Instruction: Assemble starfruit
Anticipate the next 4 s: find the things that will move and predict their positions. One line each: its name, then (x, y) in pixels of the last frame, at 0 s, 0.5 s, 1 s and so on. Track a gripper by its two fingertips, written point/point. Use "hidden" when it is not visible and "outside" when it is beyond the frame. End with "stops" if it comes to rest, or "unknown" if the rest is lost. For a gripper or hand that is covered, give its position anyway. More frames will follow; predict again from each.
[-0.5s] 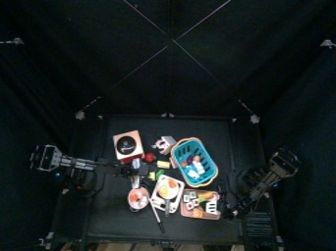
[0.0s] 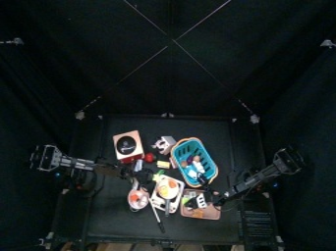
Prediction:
green toy starfruit half: (185, 201) (176, 194) (166, 187) (160, 182) (159, 181) (157, 178) stops
robot's right gripper: (184, 203)/(188, 201) (171, 187)/(174, 189) (165, 185)/(169, 187) (162, 183)/(166, 185) (162, 179)/(165, 182) (161, 176)/(164, 179) (161, 174)/(164, 177) stops

